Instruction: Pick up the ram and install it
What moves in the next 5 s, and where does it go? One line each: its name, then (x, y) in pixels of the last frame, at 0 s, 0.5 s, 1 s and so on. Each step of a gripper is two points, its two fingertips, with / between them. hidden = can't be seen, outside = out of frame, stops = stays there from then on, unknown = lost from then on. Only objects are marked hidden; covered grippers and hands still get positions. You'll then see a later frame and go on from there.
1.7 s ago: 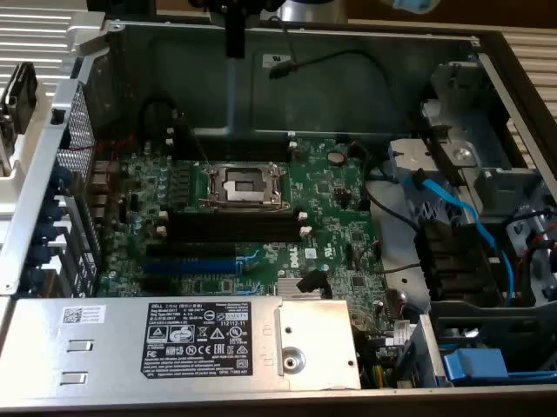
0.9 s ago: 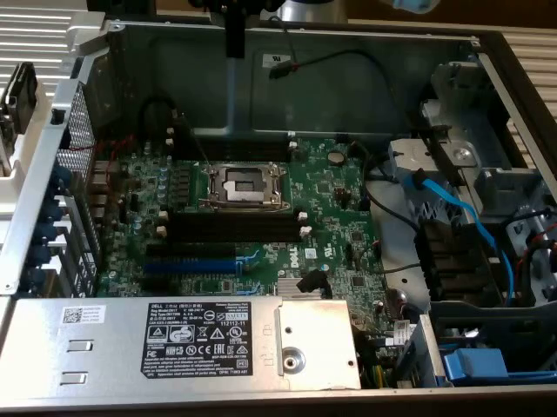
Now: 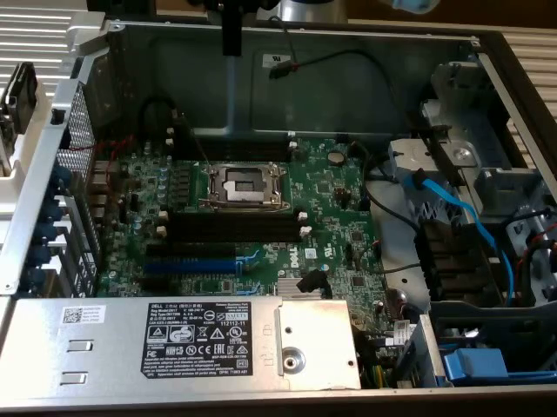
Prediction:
gripper: (231, 48)/(231, 48) (215, 45)/(215, 45) (188, 45)/(187, 45) (160, 44)/(160, 44) (131, 42)/(131, 42) (101, 40)/(101, 40) (72, 37)/(72, 37) (42, 36)/(42, 35) (12, 33)/(11, 33) outside outside

